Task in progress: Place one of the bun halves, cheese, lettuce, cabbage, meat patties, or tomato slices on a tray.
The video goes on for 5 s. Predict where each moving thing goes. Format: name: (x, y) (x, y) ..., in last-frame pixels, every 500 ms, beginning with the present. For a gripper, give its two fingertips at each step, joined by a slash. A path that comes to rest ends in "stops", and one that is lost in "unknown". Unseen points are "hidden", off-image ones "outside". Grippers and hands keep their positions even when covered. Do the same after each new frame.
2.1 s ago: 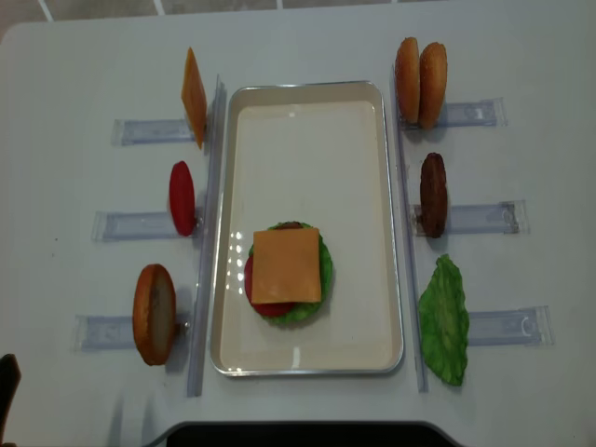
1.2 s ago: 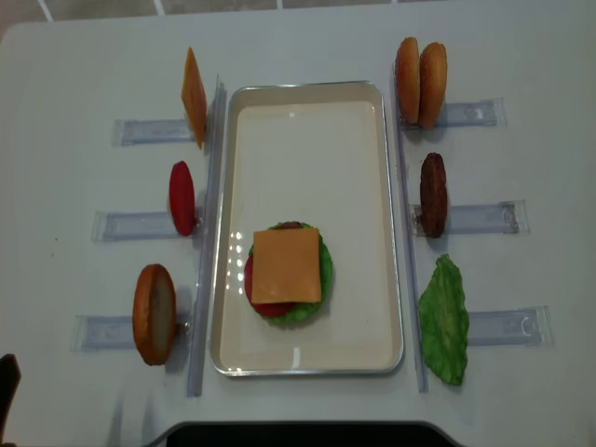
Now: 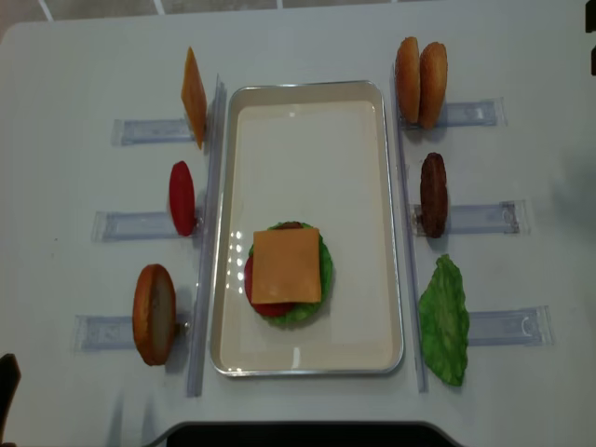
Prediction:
sesame top bun half: (408, 80) (408, 80) (408, 80) (408, 80) (408, 80) (408, 80) (408, 80) (408, 80) (408, 80) (410, 78) (413, 56)
right gripper: outside outside outside outside (399, 39)/(447, 26) (392, 47)/(440, 41) (385, 53)/(432, 53) (380, 75)/(425, 73) (387, 85)/(422, 81) (398, 80)/(423, 76) (402, 57)/(428, 53)

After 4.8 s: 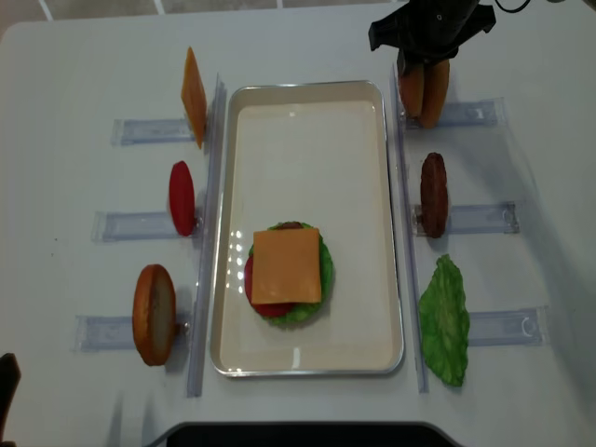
sesame top bun half: (412, 75) (417, 16) (442, 39) (474, 134) (510, 286) (408, 303) (321, 311) (279, 293) (266, 275) (272, 259) (276, 252)
right gripper: (400, 75)/(426, 72) (405, 17)/(432, 12) (430, 35)/(457, 31) (462, 127)/(493, 123) (491, 293)/(518, 291) (398, 307)/(421, 304) (318, 311)/(338, 309) (277, 288)/(297, 288) (264, 265)/(283, 267) (272, 247)/(289, 252) (277, 239)/(293, 245)

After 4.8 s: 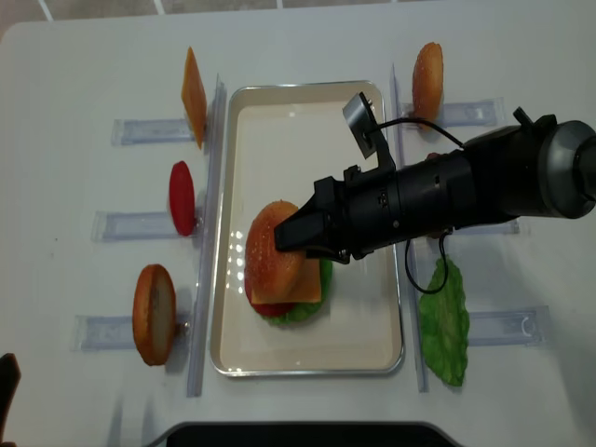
sesame top bun half: (276, 251) (277, 253) (277, 254) (279, 254) (281, 253) (287, 257) stops
right gripper: (277, 238)/(292, 244) (277, 241)/(293, 246) (277, 243)/(293, 247) (278, 242)/(294, 247) (278, 243)/(294, 248) (281, 248)/(297, 252) (295, 222)/(309, 228) (359, 199)/(375, 215) outside outside outside

